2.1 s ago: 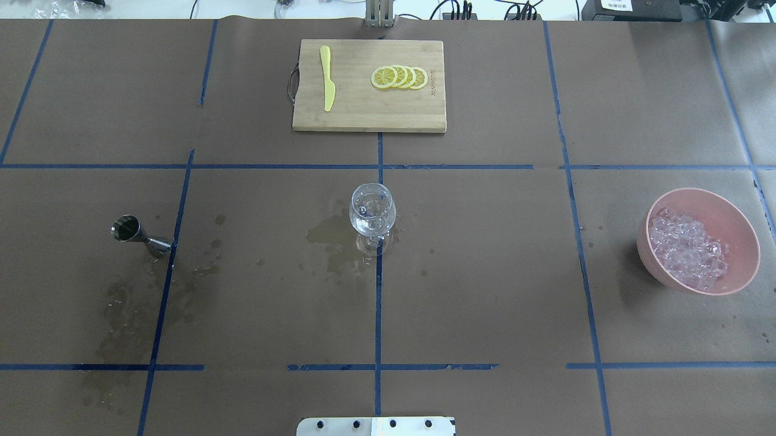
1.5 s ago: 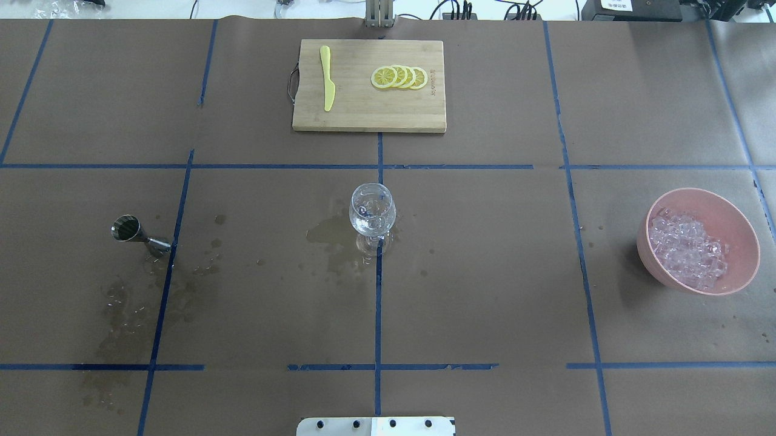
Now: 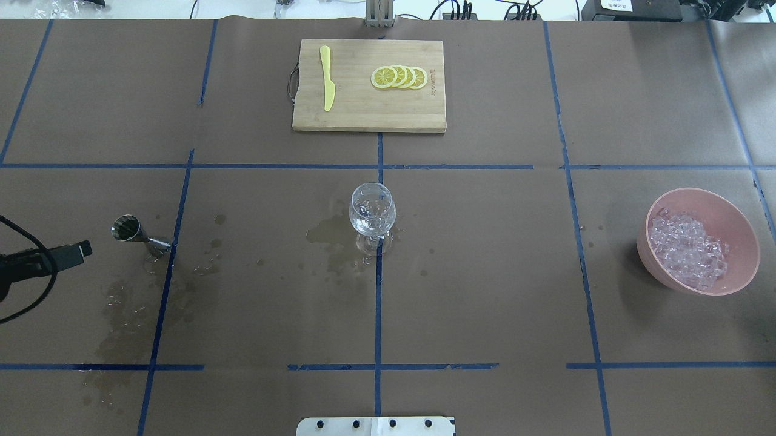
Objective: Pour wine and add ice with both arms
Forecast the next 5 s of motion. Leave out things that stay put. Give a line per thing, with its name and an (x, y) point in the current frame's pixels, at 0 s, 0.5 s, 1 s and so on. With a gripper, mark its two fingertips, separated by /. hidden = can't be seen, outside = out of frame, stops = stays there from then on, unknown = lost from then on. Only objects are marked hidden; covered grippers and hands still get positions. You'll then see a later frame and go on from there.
steel jigger: (142, 236) (142, 236) (142, 236) (142, 236) (142, 236) (142, 236) (142, 236) (144, 234) (141, 223) (135, 189) (164, 155)
robot's left gripper: (41, 260)/(93, 253) (63, 278)/(116, 272) (94, 259)/(144, 254) (114, 247)/(163, 243) (123, 242)/(171, 238) (130, 240)/(171, 237) (137, 236)/(164, 234) (144, 232)/(155, 231) (144, 222)/(155, 221) (140, 188)/(152, 187) (165, 154)/(178, 153)

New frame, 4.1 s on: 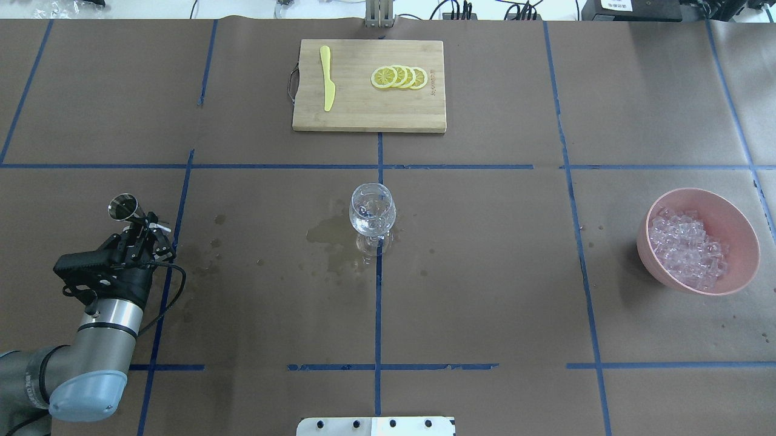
steel jigger: (139, 219) (140, 180) (173, 149) (217, 152) (260, 155) (302, 158) (311, 160) (319, 164) (321, 176) stops
robot's left gripper: (142, 215)/(153, 214) (141, 177)/(154, 176) (177, 148)/(191, 148) (219, 129)/(233, 130) (254, 134)/(268, 137) (296, 162)/(310, 167) (306, 163)/(318, 170) (302, 157)/(313, 166) (310, 172)/(319, 180) stops
robot's right gripper: outside outside outside (754, 150)/outside (724, 173)/(775, 181) (720, 193)/(771, 198) (714, 198)/(765, 204) (710, 197)/(761, 203) stops

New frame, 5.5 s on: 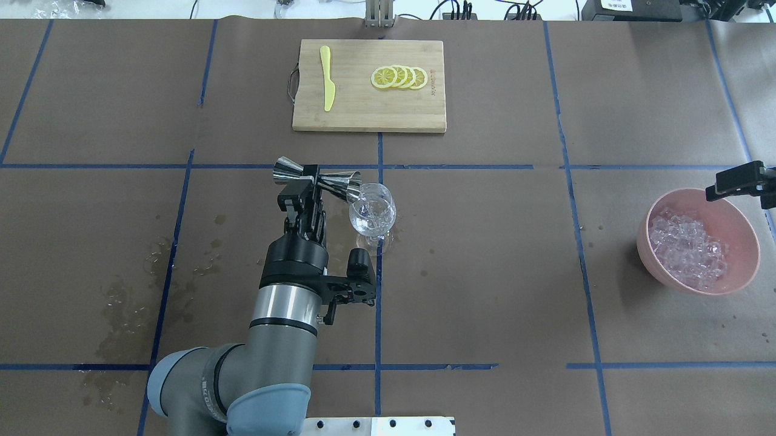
steel jigger: (318, 179) (315, 178) (312, 176) (309, 174) (254, 185) (198, 194) (195, 204) (195, 209) (190, 218) (165, 221) (139, 224)
robot's left gripper: (313, 167)/(316, 175) (312, 165)/(315, 173) (312, 163)/(315, 172) (296, 163)/(301, 172) (230, 177)/(238, 184) (184, 182)/(194, 189) (194, 194)/(206, 200) (201, 204)/(214, 208) (197, 213)/(209, 216) (172, 214)/(185, 217) (136, 216)/(149, 220)

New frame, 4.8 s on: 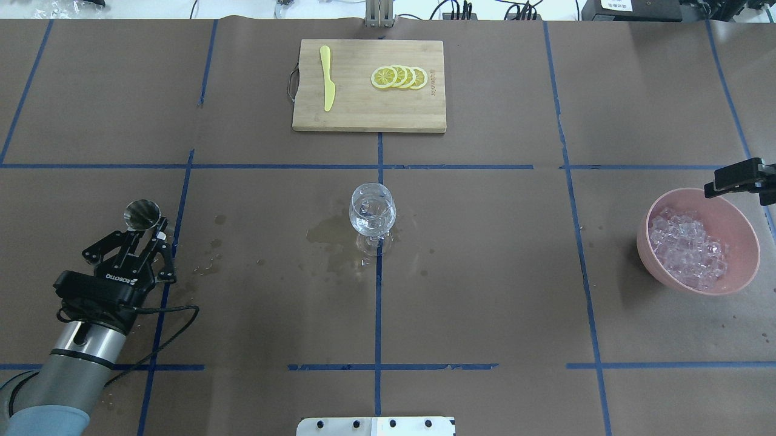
steel jigger: (149, 223) (131, 223) (126, 219) (124, 215) (124, 213) (124, 213) (124, 214) (124, 214) (123, 217) (120, 223) (120, 226)
clear ice cube: (679, 230) (679, 230) (679, 230) (679, 230) (679, 230) (679, 230) (679, 230) (679, 230) (680, 228) (681, 221) (682, 213)
robot's left gripper: (142, 216)/(155, 219) (134, 216)/(147, 219) (131, 212)/(143, 215) (129, 209)/(141, 210) (129, 208)/(141, 210) (129, 208)/(141, 210) (129, 209)/(141, 211) (129, 209)/(141, 211) (128, 211)/(140, 213) (126, 218)/(137, 219) (125, 223)/(136, 224)
robot's right gripper: (708, 193)/(760, 199) (707, 196)/(759, 201) (699, 212)/(752, 214) (690, 227)/(741, 226) (680, 239)/(728, 236) (671, 237)/(714, 234) (669, 235)/(710, 232) (680, 235)/(694, 234) (681, 232)/(694, 231) (684, 223)/(697, 222) (685, 213)/(699, 212)

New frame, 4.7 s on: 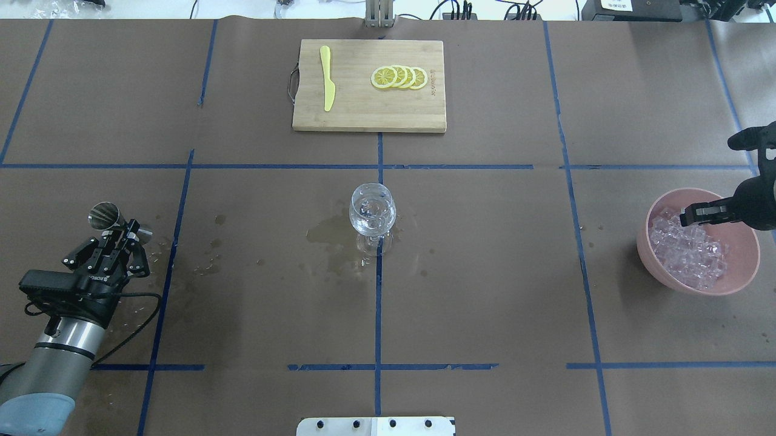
steel jigger: (119, 225) (120, 227) (122, 229) (127, 230) (129, 231) (133, 233) (140, 237) stops
clear ice cube: (681, 218) (683, 210) (683, 202) (672, 196) (670, 195) (669, 195) (669, 195) (669, 195) (662, 189) (637, 175) (607, 161)
robot's left gripper: (124, 221)/(136, 222) (125, 223)/(137, 224) (126, 224)/(139, 226) (129, 226)/(143, 228) (131, 228)/(145, 229) (135, 230)/(148, 231) (137, 231)/(153, 233) (132, 233)/(162, 236) (132, 240)/(177, 246) (130, 246)/(173, 254) (115, 251)/(161, 262)
robot's right gripper: (683, 220)/(697, 219) (686, 211)/(699, 210) (681, 207)/(694, 207) (670, 202)/(684, 201) (669, 201)/(682, 200) (668, 201)/(682, 201) (669, 201)/(682, 201) (669, 201)/(682, 201) (663, 197)/(676, 197) (631, 180)/(643, 182) (606, 170)/(619, 172)

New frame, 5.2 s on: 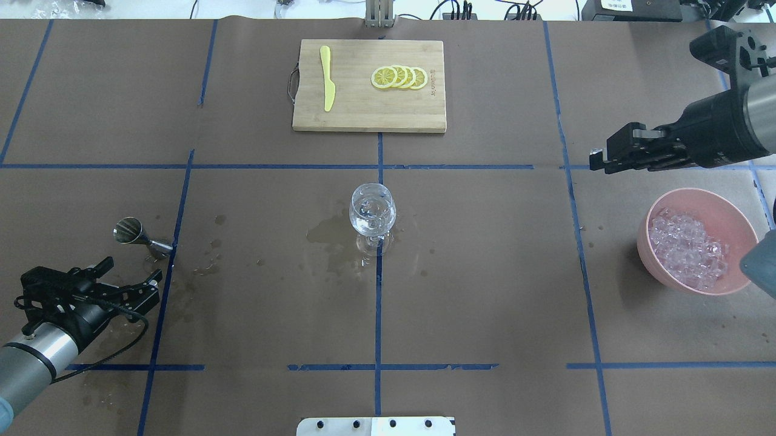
clear ice cube: (594, 155) (557, 150) (491, 160) (422, 172) (368, 192) (365, 203) (368, 209) (371, 214) stops
robot's left gripper: (115, 261)/(160, 273) (101, 288)/(144, 303) (84, 303)/(127, 316) (67, 308)/(113, 318) (58, 301)/(106, 308) (62, 292)/(112, 296) (64, 287)/(114, 291) (60, 286)/(110, 289) (25, 219)/(79, 229) outside/(40, 124) outside
robot's right gripper: (591, 164)/(603, 167) (535, 157)/(548, 161) (477, 157)/(490, 161) (410, 166)/(425, 170) (360, 186)/(375, 190) (359, 200)/(374, 204) (361, 202)/(378, 207) (351, 192)/(397, 208) (396, 169)/(445, 187) (470, 169)/(521, 177) (578, 170)/(627, 163)

